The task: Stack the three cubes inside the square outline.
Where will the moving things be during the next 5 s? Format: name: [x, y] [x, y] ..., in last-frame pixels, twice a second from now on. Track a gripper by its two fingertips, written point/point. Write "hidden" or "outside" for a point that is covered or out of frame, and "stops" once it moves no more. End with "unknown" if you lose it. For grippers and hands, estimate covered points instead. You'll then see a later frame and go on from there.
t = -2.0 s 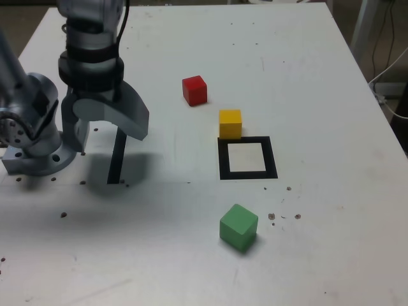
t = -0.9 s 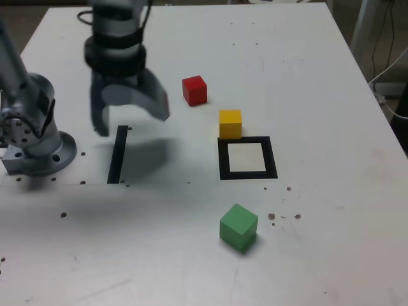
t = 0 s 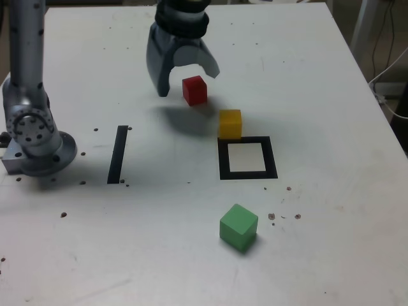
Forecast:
red cube: [194, 91] [194, 91] [194, 91] [194, 91] [198, 93] [212, 98] [227, 104] [235, 125] [240, 142] [244, 147] [248, 150]
gripper: [206, 88]/[162, 88] [210, 97]/[174, 95] [191, 101]/[181, 101] [191, 102]/[182, 102] [199, 95]/[189, 94] [223, 85]/[212, 84] [230, 110]/[218, 108] [233, 135]/[220, 133] [239, 153]/[227, 151] [241, 161]/[229, 159] [277, 166]/[230, 157]

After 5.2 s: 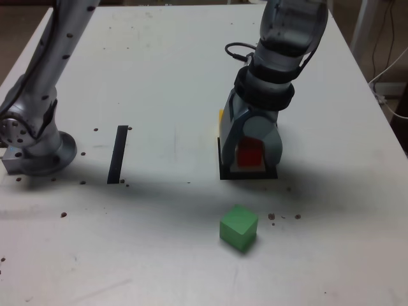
yellow cube: [230, 124] hidden [230, 124] [230, 124] [230, 124] [235, 117] [243, 107] [247, 115] [250, 126] [249, 131] [249, 132]
gripper: [279, 167]/[230, 157] [266, 143]/[213, 136] [251, 124]/[202, 118] [240, 138]/[210, 133] [228, 136]/[215, 134] [228, 134]/[215, 132] [245, 115]/[229, 114] [253, 129]/[237, 127] [252, 140]/[237, 137] [286, 150]/[232, 138] [282, 133]/[228, 124]

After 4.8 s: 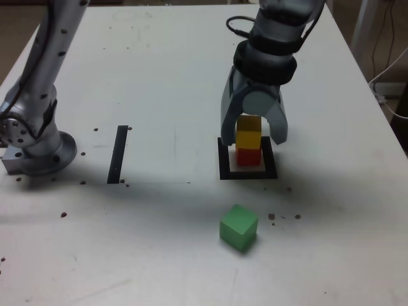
green cube: [238, 227] [238, 227] [238, 227] [238, 227] [238, 227] [238, 227] [236, 226] [231, 225] [224, 208] [241, 117] [247, 96]
gripper: [284, 148]/[230, 137] [283, 122]/[227, 115] [284, 147]/[220, 135] [273, 201]/[209, 173] [276, 235]/[217, 199] [256, 242]/[220, 219] [233, 228]/[220, 220] [235, 229]/[222, 221] [230, 212]/[217, 204] [248, 122]/[233, 118] [252, 101]/[237, 98]

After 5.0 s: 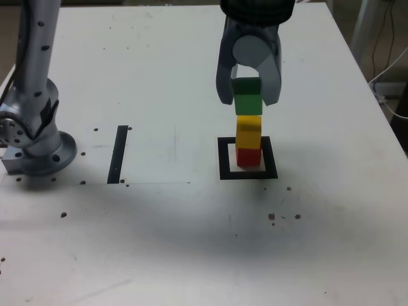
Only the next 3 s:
green cube: [247, 96] [247, 105] [250, 112] stops
gripper: [252, 101]/[237, 98] [250, 111]/[236, 108] [293, 123]/[235, 110] [289, 119]/[231, 106] [221, 98]/[163, 89] [161, 125]/[104, 117] [138, 151]/[83, 143]

